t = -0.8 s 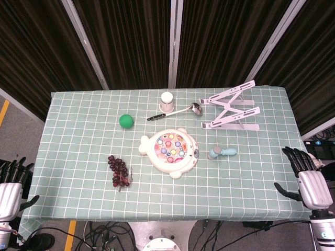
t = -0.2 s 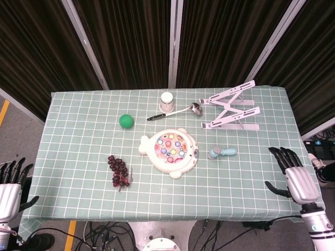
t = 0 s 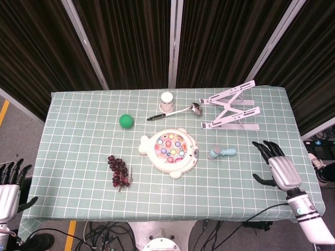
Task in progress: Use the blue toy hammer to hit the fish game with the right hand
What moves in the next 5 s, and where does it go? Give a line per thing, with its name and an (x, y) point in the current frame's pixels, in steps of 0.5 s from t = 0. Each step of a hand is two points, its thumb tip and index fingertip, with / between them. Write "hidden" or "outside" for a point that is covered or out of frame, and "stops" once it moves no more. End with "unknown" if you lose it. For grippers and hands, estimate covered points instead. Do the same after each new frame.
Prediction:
blue toy hammer: (221, 152) (221, 152) (221, 152) (221, 152) (221, 153) (219, 153) (220, 151) (208, 147) (187, 149) (188, 144) (187, 142)
right robot hand: (253, 175)/(252, 142) (229, 157)/(224, 138) (221, 156)/(217, 145) (220, 156)/(217, 146) (219, 155)/(218, 146) (218, 155)/(216, 146) (219, 153)/(218, 143) (208, 149)/(204, 139) (188, 152)/(183, 142) (188, 148)/(184, 138) (187, 145)/(182, 136)

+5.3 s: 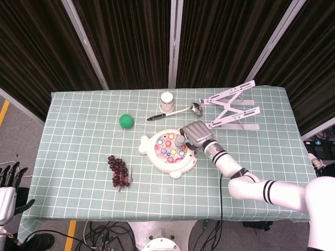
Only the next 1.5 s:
blue toy hammer: (186, 141) (187, 141) (202, 138) (222, 150)
right robot hand: (186, 144)/(182, 134) (187, 144)/(183, 134) (200, 141)/(197, 131) (221, 153)/(217, 142)

